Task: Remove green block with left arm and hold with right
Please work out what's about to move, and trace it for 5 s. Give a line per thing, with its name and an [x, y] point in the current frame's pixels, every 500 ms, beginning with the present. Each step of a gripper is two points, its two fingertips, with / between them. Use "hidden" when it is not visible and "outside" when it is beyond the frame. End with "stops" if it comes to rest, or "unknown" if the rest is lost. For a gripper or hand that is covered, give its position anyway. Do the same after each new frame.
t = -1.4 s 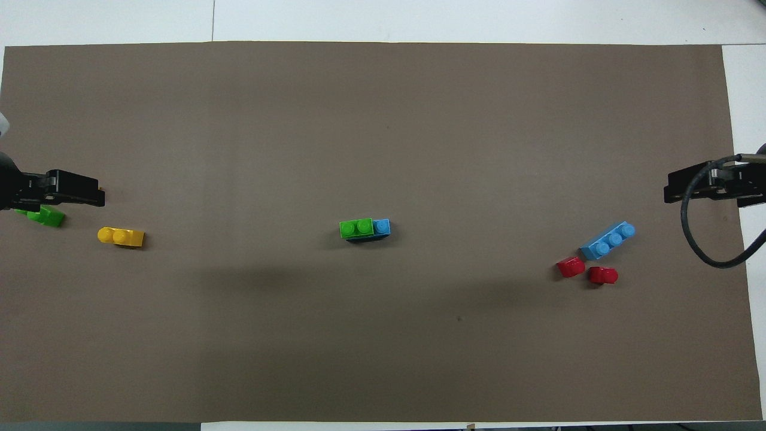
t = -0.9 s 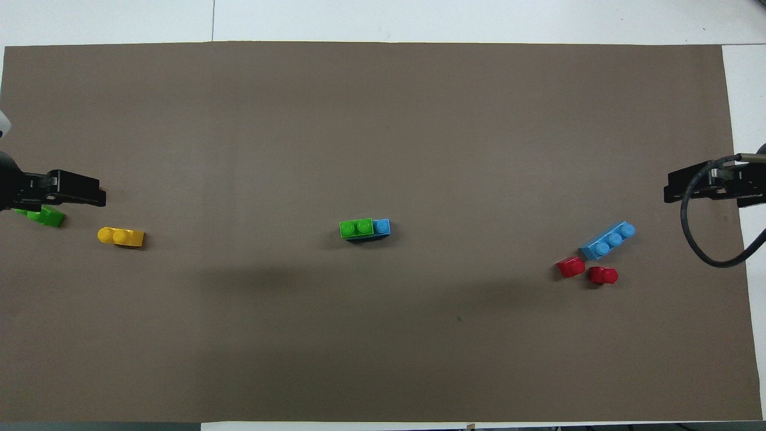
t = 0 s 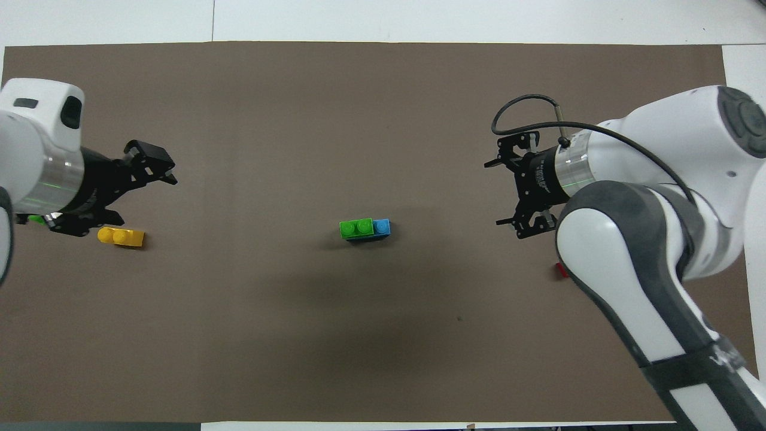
green block: [357, 229] [357, 229] [357, 229] [357, 229] [357, 227] [358, 225] [359, 222] [355, 218] [273, 203] [169, 193] [141, 180]
blue block: [369, 230] [369, 230] [369, 230] [369, 230] [369, 228] [370, 226] [371, 224] [372, 221] [381, 219] [499, 196] [558, 195]
robot's left gripper: [171, 178]/[122, 216] [267, 195]/[253, 249] [321, 204]/[326, 254] [333, 200]/[342, 245] [336, 201]/[347, 244] [337, 200]/[348, 243] [345, 212]/[349, 229] [343, 210]/[346, 226] [255, 192]/[256, 212] [134, 179]/[132, 199] [131, 165]/[128, 182]
robot's right gripper: [499, 219]/[488, 167] [435, 232]/[432, 185] [398, 242]/[395, 199] [388, 244]/[385, 203] [381, 237]/[380, 212] [380, 232]/[380, 217] [382, 228]/[382, 213] [381, 226]/[381, 211] [391, 224]/[389, 209] [524, 189]/[520, 173] [575, 199]/[572, 184]

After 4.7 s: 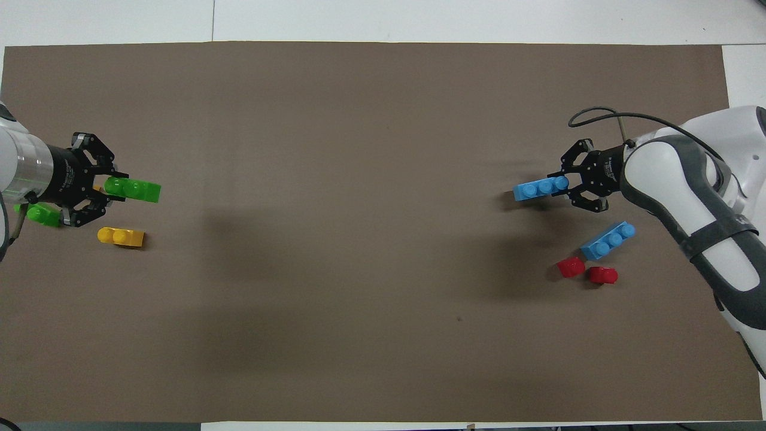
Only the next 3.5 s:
green block: [133, 189] [146, 175] [152, 171] stops
blue block: [541, 188] [567, 199] stops
robot's left gripper: [121, 176]/[118, 196] [135, 163]/[132, 180] [143, 159]/[139, 175] [147, 149]/[135, 179] [135, 124]/[112, 161] [127, 121]/[99, 157] [96, 131]/[44, 154] [75, 174]/[10, 191]
robot's right gripper: [553, 192]/[549, 177] [579, 203]/[576, 188] [577, 209]/[570, 182] [591, 204]/[576, 160] [627, 190]/[597, 150] [718, 193]/[657, 175] [748, 196]/[679, 187] [754, 195]/[684, 188]

